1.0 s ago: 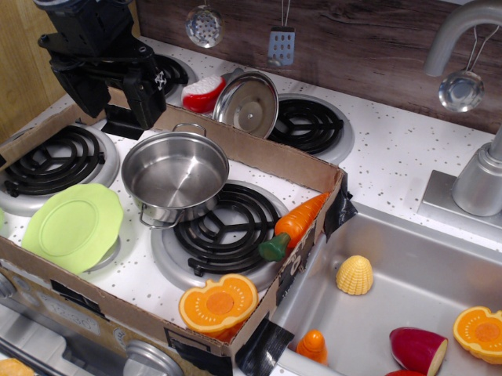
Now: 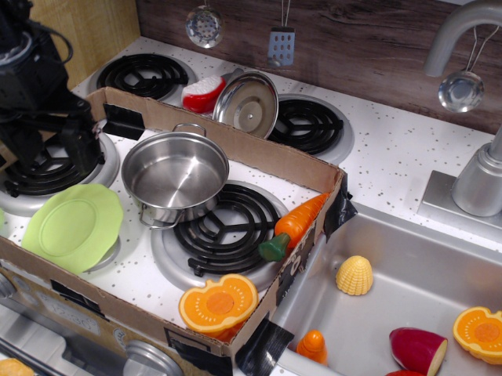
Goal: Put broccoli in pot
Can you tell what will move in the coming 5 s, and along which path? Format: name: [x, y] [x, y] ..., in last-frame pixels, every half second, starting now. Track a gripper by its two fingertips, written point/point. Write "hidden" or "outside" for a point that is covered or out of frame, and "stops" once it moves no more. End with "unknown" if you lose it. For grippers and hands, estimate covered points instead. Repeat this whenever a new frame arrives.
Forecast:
light green toy broccoli: [0, 218] [0, 218] [0, 218] hidden hidden [3, 176] [5, 106] [75, 91] [161, 109] [182, 145] [176, 181]
black robot gripper: [29, 164]/[87, 172] [15, 183]/[50, 191] [0, 202]/[13, 209] [0, 220]/[10, 227] [0, 231]/[12, 238] [0, 173]/[2, 177] [0, 91]/[2, 95] [54, 86]/[72, 89] [140, 104]/[160, 107] [157, 134]/[184, 137] [141, 139]/[186, 147]

